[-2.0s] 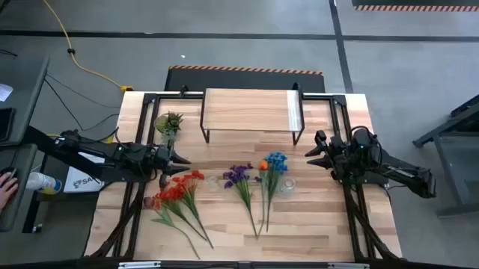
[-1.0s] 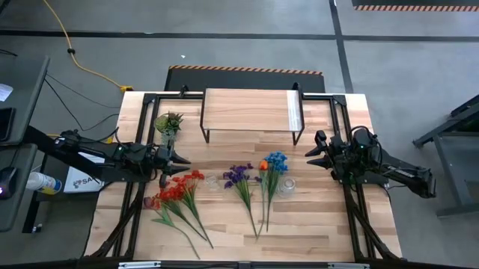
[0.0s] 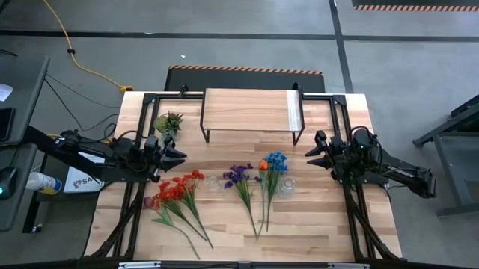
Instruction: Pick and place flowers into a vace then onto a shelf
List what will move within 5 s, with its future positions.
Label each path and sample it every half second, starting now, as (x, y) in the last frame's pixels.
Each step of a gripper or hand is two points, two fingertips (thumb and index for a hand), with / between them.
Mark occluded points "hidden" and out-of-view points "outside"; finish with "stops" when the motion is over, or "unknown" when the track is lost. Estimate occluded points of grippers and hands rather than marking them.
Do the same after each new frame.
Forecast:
robot's left gripper: (187, 156)/(184, 162) (184, 153)/(180, 158) (162, 144)/(155, 149) (139, 133)/(131, 137) (156, 139)/(150, 142) (173, 155)/(169, 156) (165, 148)/(165, 151) (161, 150)/(162, 153) (159, 150)/(160, 153) (156, 150)/(158, 154) (153, 150)/(155, 154)
robot's right gripper: (307, 161)/(304, 156) (314, 156)/(311, 150) (372, 139)/(367, 131) (405, 130)/(401, 119) (380, 111)/(373, 100) (330, 110)/(321, 102) (313, 140)/(303, 133) (277, 193)/(271, 185) (257, 238)/(255, 230) (255, 242)/(258, 235) (246, 236)/(250, 230)

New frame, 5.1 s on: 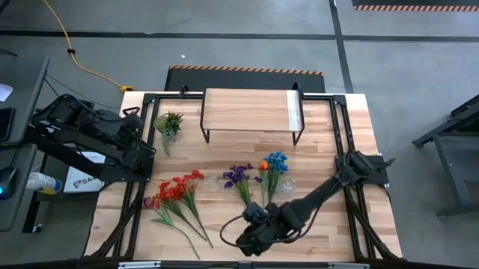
purple flower bunch: (242, 190) (242, 190) (242, 190) (242, 190) (242, 190) (242, 190) (241, 190) (241, 190) (240, 186) (239, 180) (240, 159)
hand on the left: outside outside outside outside outside outside (380, 100)/(373, 105) (269, 16)/(262, 13) outside outside outside
robot's right gripper: (244, 232)/(249, 227) (243, 217)/(248, 212) (244, 215)/(249, 211) (245, 209)/(250, 205) (245, 210)/(250, 205) (245, 212)/(249, 208) (243, 208)/(248, 204) (244, 210)/(248, 206) (248, 205)/(249, 204) (249, 196)/(249, 196) (249, 179)/(249, 179)

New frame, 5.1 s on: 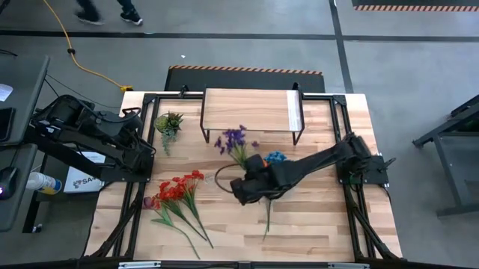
purple flower bunch: (240, 155) (251, 115) (260, 99) (269, 83) (271, 75) (269, 72) (268, 74) (270, 78) (286, 89) (298, 100) (293, 108)
robot's left gripper: (152, 147)/(154, 152) (152, 145)/(154, 150) (153, 143)/(156, 147) (154, 139)/(157, 143) (154, 139)/(157, 143) (156, 139)/(159, 143) (161, 141)/(164, 145) (165, 142)/(169, 147) (171, 145)/(175, 149) stops
robot's right gripper: (248, 174)/(249, 174) (257, 136)/(257, 136) (267, 116)/(268, 116) (274, 106)/(274, 106) (286, 93)/(286, 93) (280, 91)/(280, 91) (256, 96)/(256, 96) (257, 103)/(257, 103) (262, 120)/(262, 119) (281, 129)/(281, 128) (293, 154)/(293, 153)

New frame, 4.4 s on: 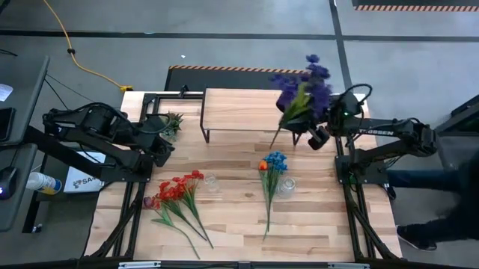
purple flower bunch: (299, 98) (294, 106) (289, 115) (279, 119) (272, 98) (281, 87) (280, 94) (271, 107) (264, 118) stops
robot's left gripper: (172, 145)/(176, 149) (174, 144)/(177, 149) (174, 144)/(177, 149) (174, 144)/(178, 149) (182, 140)/(186, 145) (201, 133)/(204, 138) (225, 137)/(227, 143) (233, 145)/(235, 151) (239, 146)/(240, 152) (250, 145)/(251, 151) (245, 147)/(247, 153)
robot's right gripper: (278, 125)/(278, 125) (292, 151)/(292, 151) (292, 155)/(292, 155) (262, 143)/(262, 143) (255, 119)/(255, 119) (262, 104)/(262, 104) (260, 117)/(260, 117) (248, 133)/(248, 133) (251, 143)/(251, 143) stops

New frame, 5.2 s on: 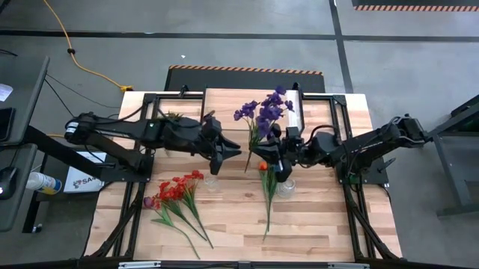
purple flower bunch: (261, 121) (261, 119) (262, 118) (262, 117) (261, 117) (261, 117) (262, 117) (263, 117) (258, 111) (250, 101) (232, 92)
robot's left gripper: (240, 147)/(241, 153) (246, 152)/(247, 158) (250, 153)/(251, 159) (251, 147)/(252, 153) (251, 149)/(252, 151) (251, 149)/(252, 150) (252, 148)/(252, 150) (252, 147)/(252, 149) (248, 141)/(248, 143) (240, 127)/(241, 129) (225, 128)/(226, 130)
robot's right gripper: (248, 146)/(248, 146) (248, 143)/(247, 143) (247, 141)/(247, 141) (248, 142)/(248, 142) (247, 142)/(247, 142) (247, 142)/(247, 142) (248, 142)/(248, 141) (248, 146)/(248, 143) (248, 151)/(247, 146) (257, 165)/(254, 159) (255, 167)/(254, 161)

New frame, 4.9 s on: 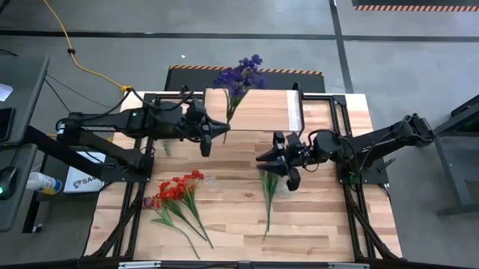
purple flower bunch: (237, 87) (209, 109) (181, 130) (170, 133) (173, 133) (187, 137) (196, 141) (204, 144) (206, 147) stops
robot's left gripper: (229, 127)/(229, 128) (211, 144)/(212, 146) (190, 161)/(190, 164) (183, 164)/(184, 166) (191, 162)/(192, 163) (200, 167)/(201, 168) (208, 166)/(210, 168) stops
robot's right gripper: (255, 167)/(254, 161) (254, 164)/(253, 158) (254, 156)/(253, 150) (254, 150)/(254, 144) (254, 146)/(255, 140) (254, 140)/(254, 134) (253, 142)/(254, 136) stops

